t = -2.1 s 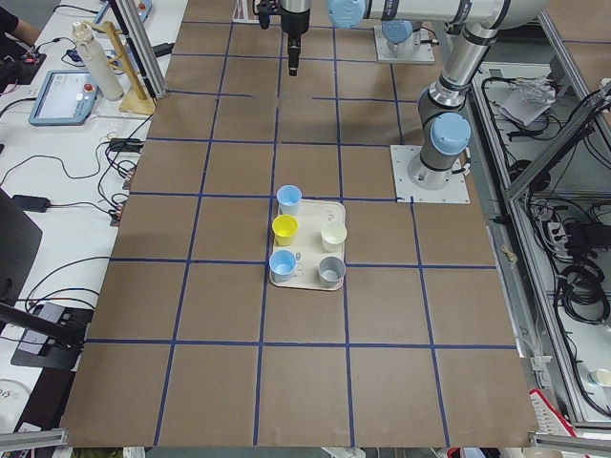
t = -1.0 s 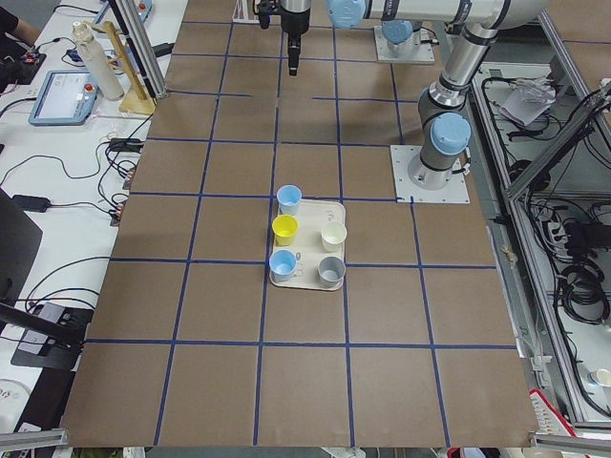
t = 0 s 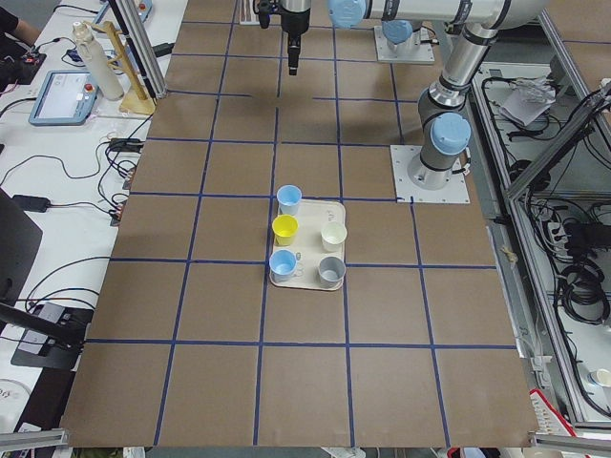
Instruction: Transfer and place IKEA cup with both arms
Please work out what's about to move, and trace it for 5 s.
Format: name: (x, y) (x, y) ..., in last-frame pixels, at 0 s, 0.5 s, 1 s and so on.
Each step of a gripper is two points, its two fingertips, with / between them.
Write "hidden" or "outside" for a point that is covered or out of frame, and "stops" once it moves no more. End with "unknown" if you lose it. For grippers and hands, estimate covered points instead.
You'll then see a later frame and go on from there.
robot's left gripper: (293, 75)/(293, 56) (293, 75)/(294, 56) (298, 82)/(302, 63) (301, 85)/(304, 60) (303, 90)/(298, 60) (311, 83)/(304, 55) (311, 69)/(308, 42) (308, 61)/(307, 33) (302, 60)/(301, 33) (302, 55)/(300, 29) (300, 48)/(299, 24)
robot's right gripper: outside outside outside outside/(297, 1) outside/(305, 9) (295, 1)/(305, 16) (290, 9)/(300, 23) (287, 10)/(298, 24) stops

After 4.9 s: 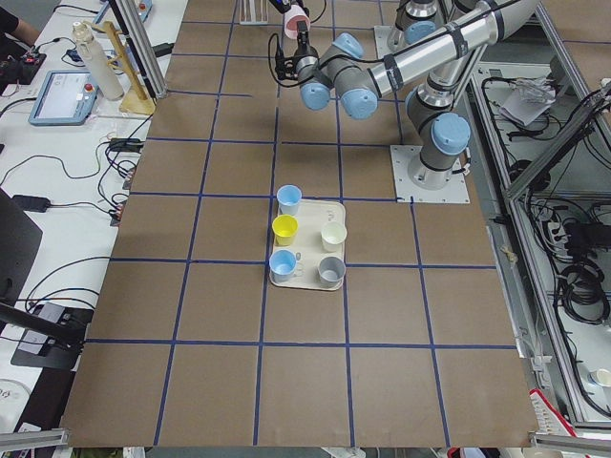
pink plastic cup: (296, 21) (296, 21) (296, 22) (296, 22) (298, 28) (300, 34) (301, 37) hidden hidden (328, 189) (329, 193)
robot's left gripper: (301, 49)/(299, 24) (297, 47)/(296, 28) (296, 44)/(295, 32) (294, 36)/(294, 35) (294, 34)/(294, 33) (296, 37)/(296, 37) (310, 66)/(310, 65) (324, 121)/(324, 120) (322, 162)/(322, 161) (323, 191)/(323, 191) (327, 204)/(328, 203)
robot's right gripper: (289, 13)/(300, 27) (289, 15)/(300, 28) (289, 16)/(300, 29) (288, 16)/(300, 29) (285, 12)/(301, 27) outside/(291, 16) outside/(290, 12) (286, 2)/(300, 5) outside outside outside

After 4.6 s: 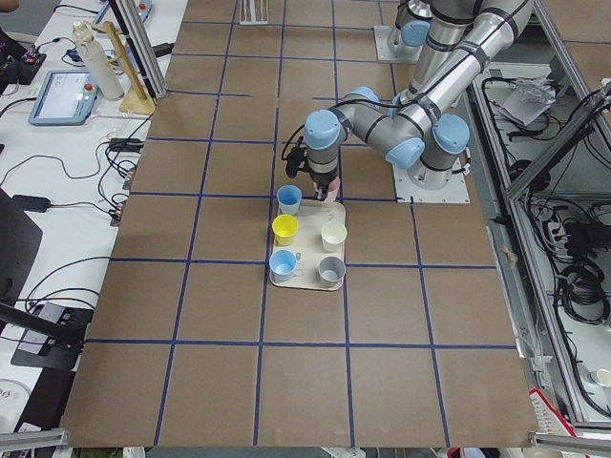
pink plastic cup: (328, 189) (330, 194) (331, 199) (332, 204) stops
robot's left gripper: (324, 195)/(325, 194) (328, 205)/(328, 205) (329, 209)/(329, 208) (329, 210)/(329, 209) (328, 211)/(329, 210) (329, 211)/(329, 211) (325, 216)/(329, 205) (307, 201)/(313, 178) (289, 146)/(292, 123) (288, 86)/(289, 66) (292, 79)/(292, 60)

